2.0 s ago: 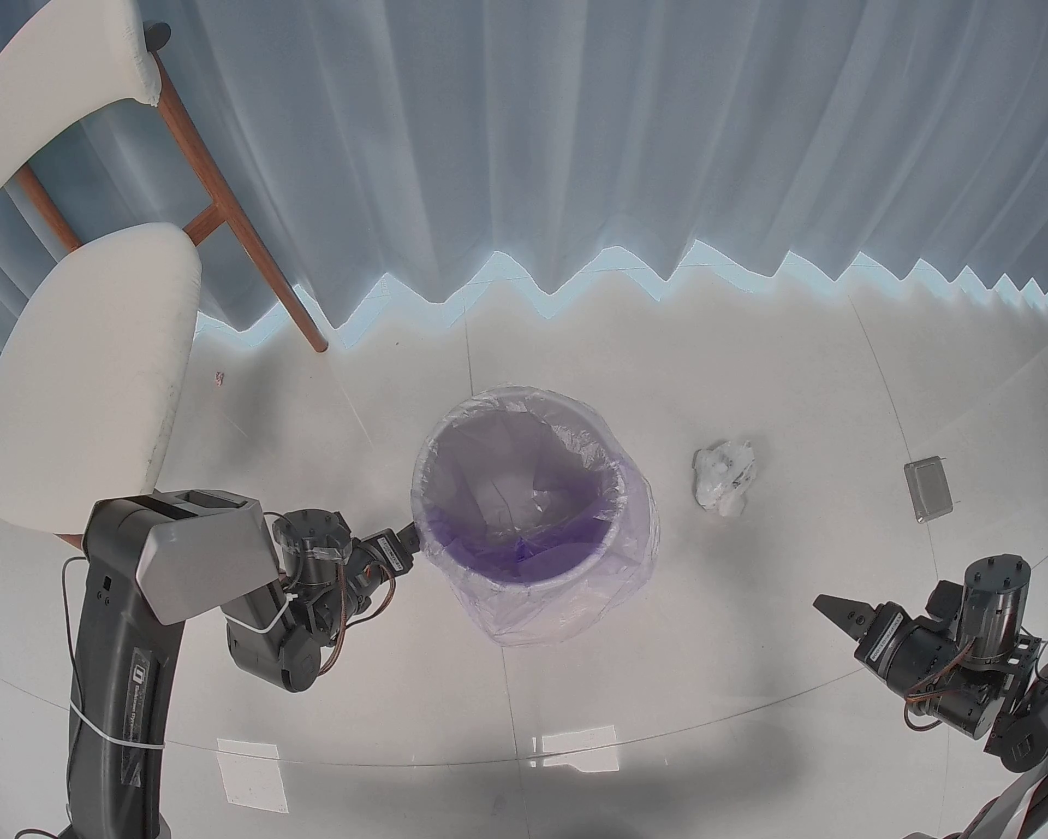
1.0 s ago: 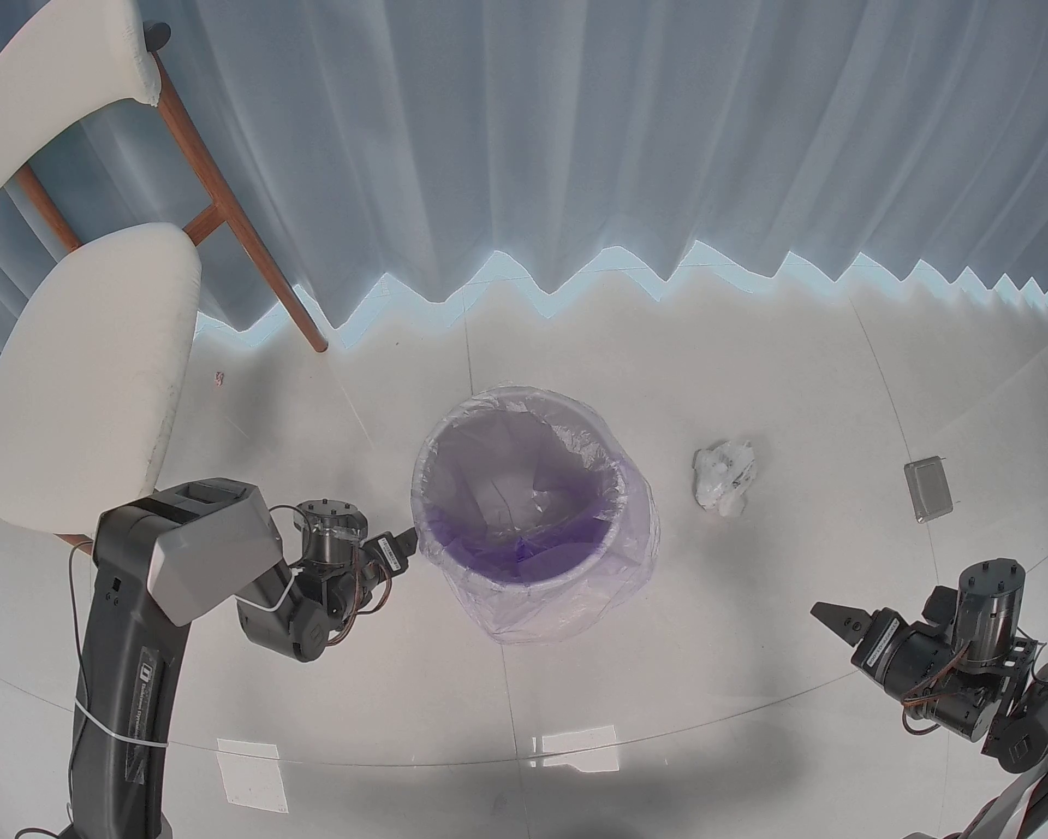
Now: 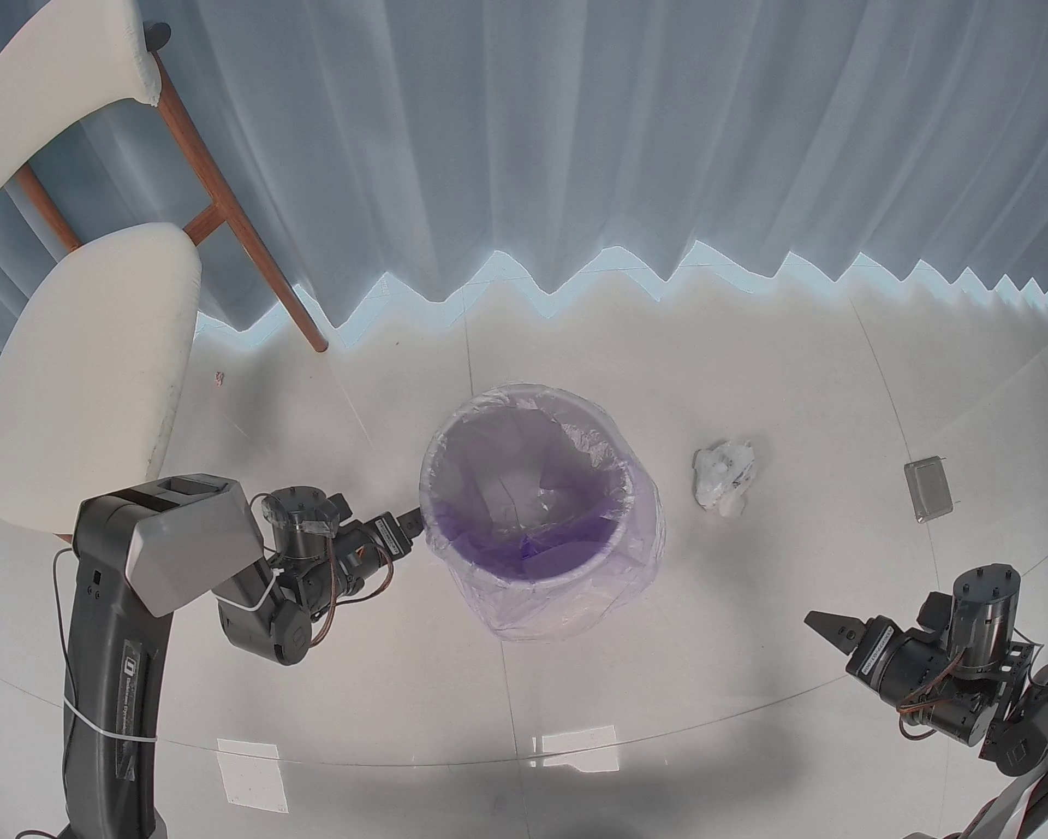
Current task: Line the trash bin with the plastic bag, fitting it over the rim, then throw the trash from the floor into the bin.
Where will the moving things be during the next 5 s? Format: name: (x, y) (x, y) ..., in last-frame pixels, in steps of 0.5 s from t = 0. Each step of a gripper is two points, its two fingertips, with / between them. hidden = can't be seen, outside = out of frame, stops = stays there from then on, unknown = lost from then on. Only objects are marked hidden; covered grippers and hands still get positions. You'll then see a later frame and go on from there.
round trash bin: (529, 488) (539, 483) (539, 483) (539, 483) (539, 483) (539, 483) (539, 483) (539, 483) (539, 483) (541, 517) (542, 531)
purple plastic bag: (540, 510) (550, 505) (549, 501) (549, 503) (549, 503) (549, 503) (549, 503) (549, 503) (549, 503) (550, 534) (550, 546)
crumpled white trash: (724, 475) (724, 475) (724, 475) (724, 475) (724, 475) (724, 475) (724, 475) (724, 475) (724, 475) (727, 500) (729, 510)
robot's left gripper: (387, 524)/(435, 501) (403, 505)/(453, 483) (384, 529)/(437, 509) (384, 524)/(438, 501) (327, 552)/(389, 525) (219, 544)/(277, 513) (158, 538)/(200, 486) (154, 553)/(194, 505) (248, 562)/(289, 547) (339, 503)/(404, 473) (404, 591)/(478, 555)
robot's right gripper: (808, 624)/(854, 660) (809, 627)/(854, 662) (810, 626)/(856, 661) (810, 626)/(856, 661) (811, 629)/(858, 664) (815, 620)/(860, 660) (851, 574)/(882, 634) (887, 536)/(918, 594) (851, 512)/(894, 566) stops

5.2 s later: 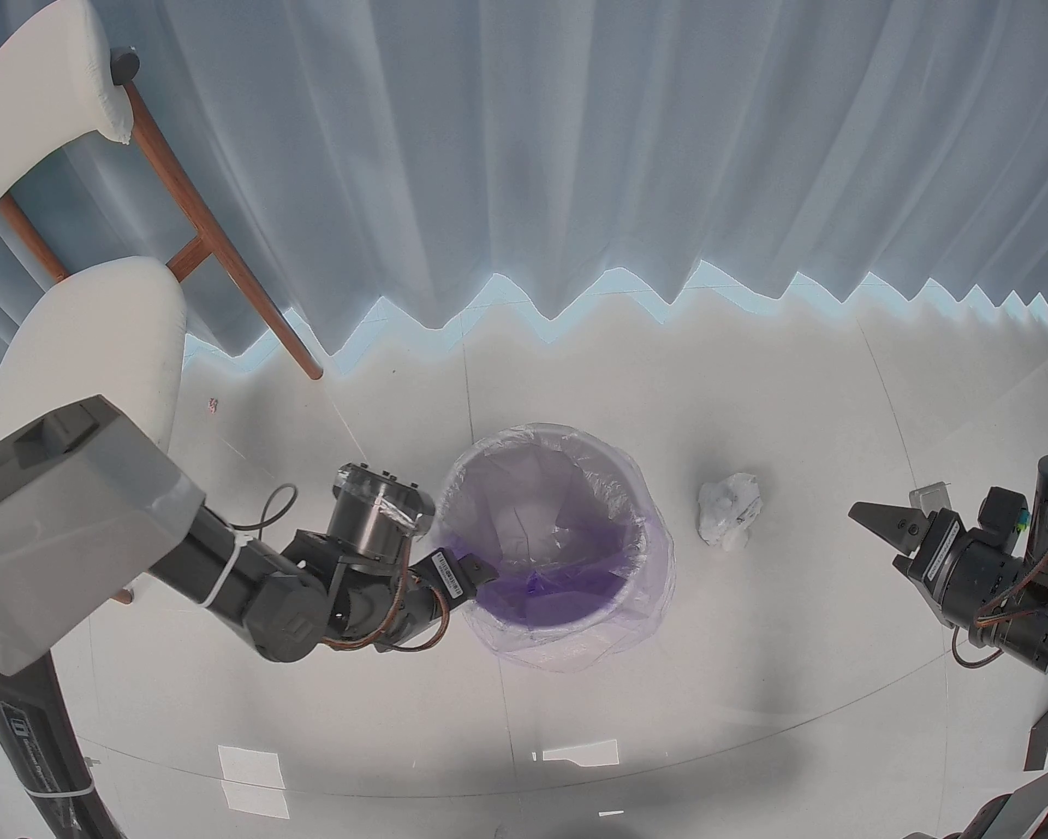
round trash bin: (542, 531) (542, 531) (550, 545) (533, 566) (492, 595) (447, 631) (446, 632) (445, 628) (445, 619) (444, 542) (444, 513)
purple plastic bag: (550, 546) (550, 546) (562, 560) (540, 578) (493, 602) (447, 634) (446, 637) (445, 633) (445, 626) (444, 556) (442, 529)
crumpled white trash: (729, 510) (729, 510) (729, 510) (729, 511) (730, 523) (732, 542) (732, 542) (731, 539) (730, 534) (724, 480) (719, 459)
robot's left gripper: (422, 618)/(493, 572) (467, 625)/(527, 567) (485, 606)/(494, 599) (434, 554)/(444, 554) (422, 525)/(428, 532) (410, 549)/(416, 556) (389, 504)/(433, 560) (349, 501)/(408, 553) (262, 589)/(331, 595) (205, 603)/(265, 606) (176, 591)/(232, 587)
robot's right gripper: (853, 518)/(894, 568) (853, 530)/(894, 579) (855, 538)/(895, 587) (858, 547)/(897, 595) (862, 556)/(901, 603) (866, 568)/(904, 613) (867, 570)/(905, 615) (869, 578)/(906, 621) (852, 601)/(893, 638) (704, 600)/(770, 628) (583, 614)/(655, 634)

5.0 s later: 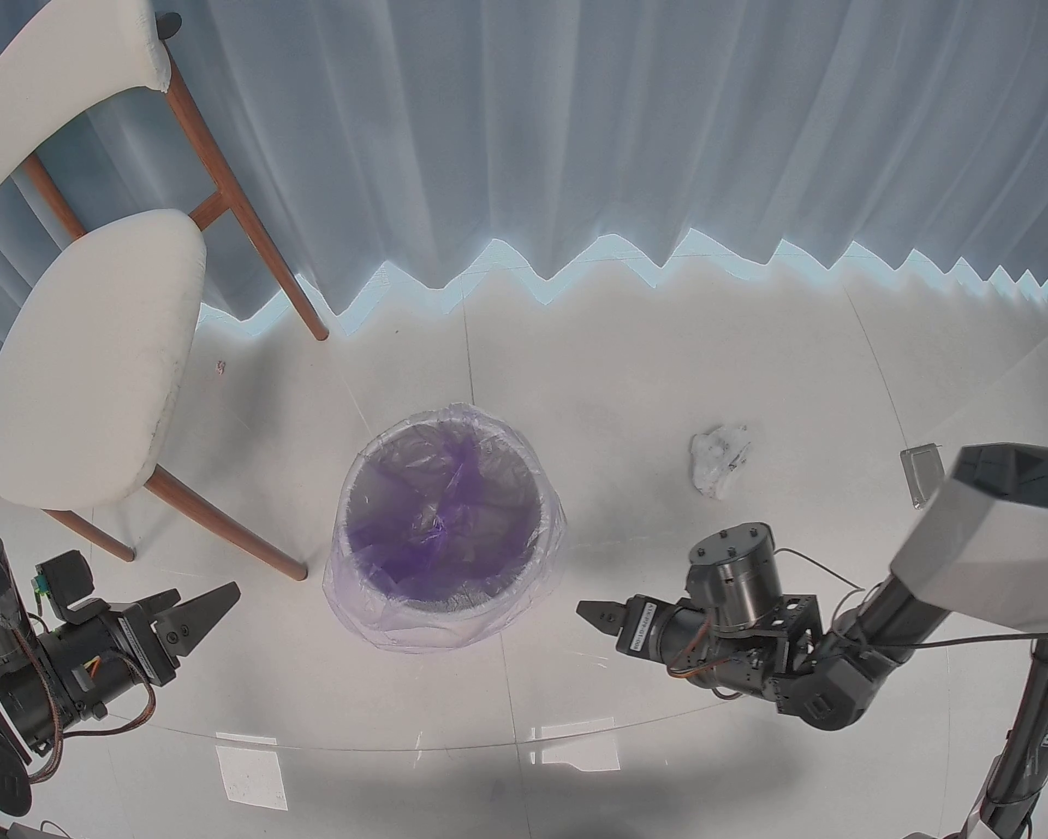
robot's left gripper: (176, 591)/(232, 587) (158, 577)/(212, 570) (150, 584)/(204, 577) (146, 601)/(198, 597) (154, 604)/(206, 602) (224, 640)/(279, 627) (259, 612)/(319, 602) (261, 628)/(324, 613) (226, 608)/(284, 584) (193, 591)/(246, 560) (190, 588)/(243, 557)
robot's right gripper: (583, 614)/(655, 634) (538, 595)/(607, 611) (550, 564)/(616, 582) (578, 568)/(642, 588) (581, 573)/(648, 588) (590, 567)/(658, 579) (711, 465)/(768, 484) (742, 441)/(795, 458) (725, 468)/(777, 482) (736, 620)/(742, 621) (804, 617)/(809, 618)

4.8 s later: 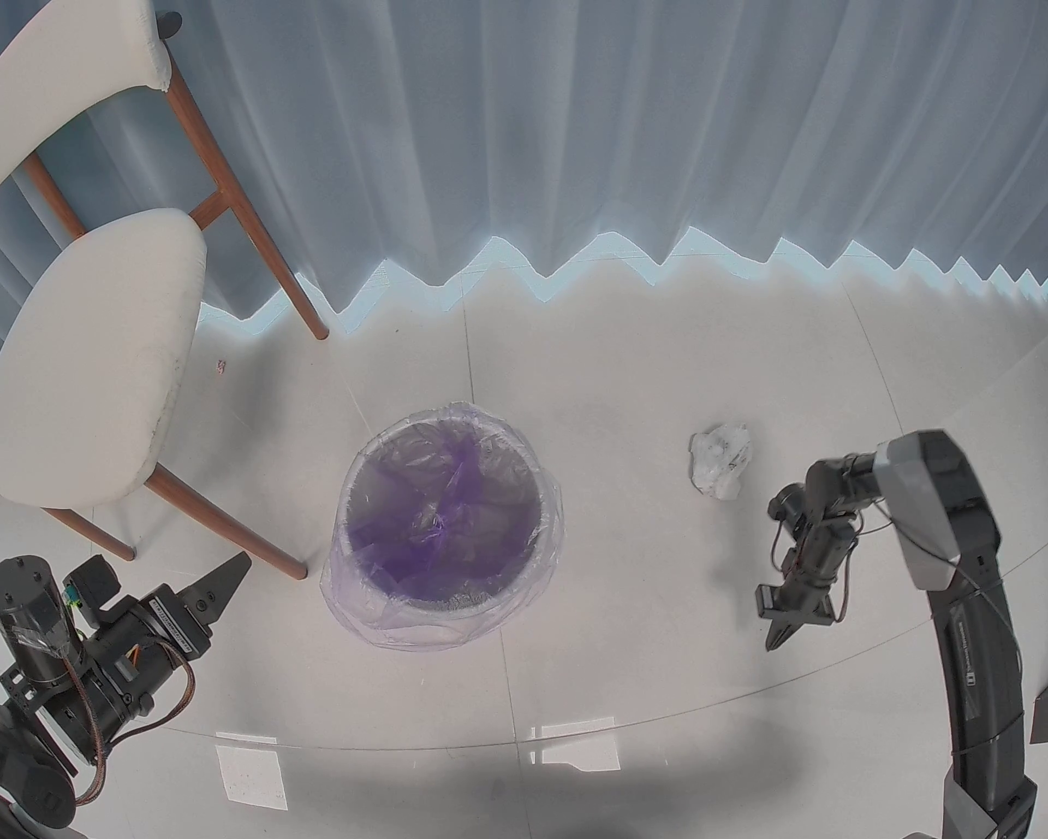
round trash bin: (444, 513) (444, 513) (443, 527) (442, 554) stops
purple plastic bag: (442, 529) (442, 529) (441, 542) (440, 565) stops
crumpled white trash: (719, 459) (719, 459) (721, 469) (724, 487) (723, 490) (718, 486) (748, 467) (801, 448) (824, 469) (661, 546) (586, 564)
robot's left gripper: (191, 588)/(243, 557) (190, 588)/(242, 557) (194, 591)/(246, 562) (199, 595)/(252, 576) (197, 598)/(250, 579) (196, 598)/(249, 578) (174, 580)/(226, 559) (117, 578)/(171, 570) (72, 692)/(143, 724) (52, 704)/(133, 751) (57, 705)/(140, 758)
robot's right gripper: (771, 649)/(775, 650) (822, 589)/(826, 589) (776, 507)/(780, 507) (722, 506)/(770, 502) (704, 509)/(761, 507) (723, 492)/(728, 492) (754, 469)/(759, 470) (816, 451)/(822, 453) (839, 480)/(845, 480) (696, 562)/(703, 556) (619, 577)/(626, 571)

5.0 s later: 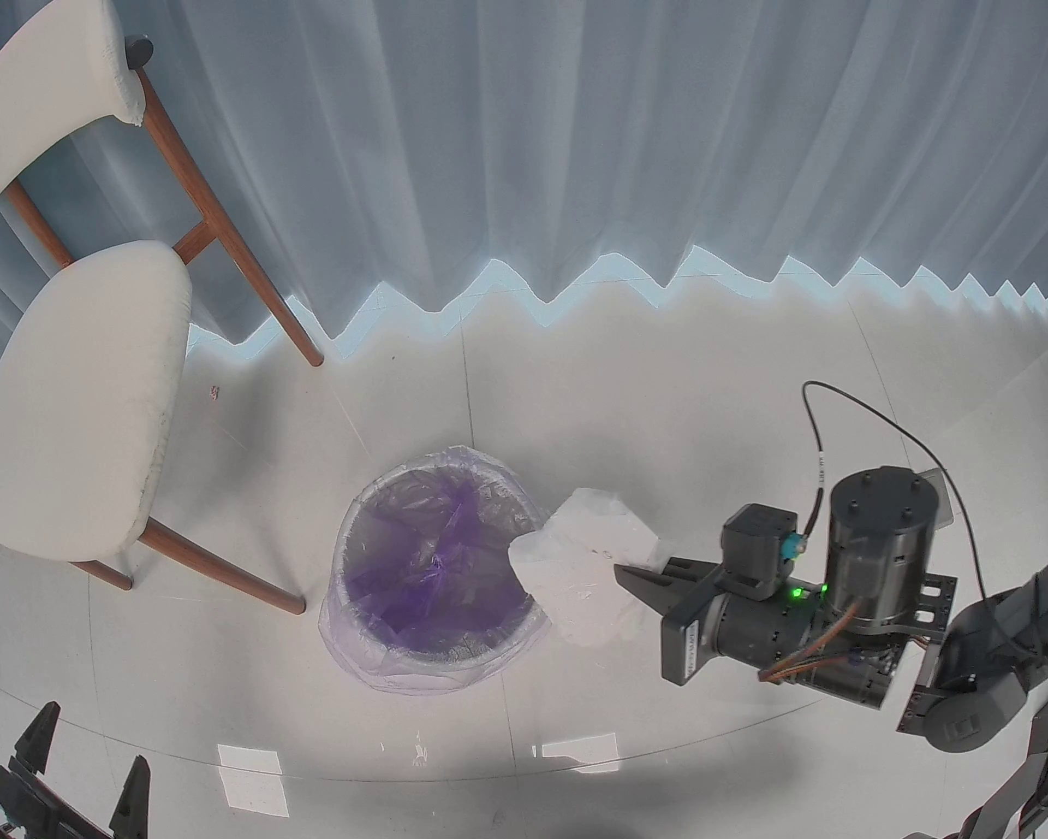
crumpled white trash: (586, 564) (507, 523) (462, 517) (431, 530) (432, 551) (449, 570) stops
robot's right gripper: (619, 577)/(626, 571) (525, 524)/(532, 519) (487, 532)/(494, 527) (450, 543)/(456, 538) (412, 554)/(481, 517) (414, 543)/(502, 506) (611, 521)/(702, 486) (863, 586)/(929, 544) (951, 722)/(1002, 653) (947, 746)/(1001, 683) (963, 724)/(1018, 673)

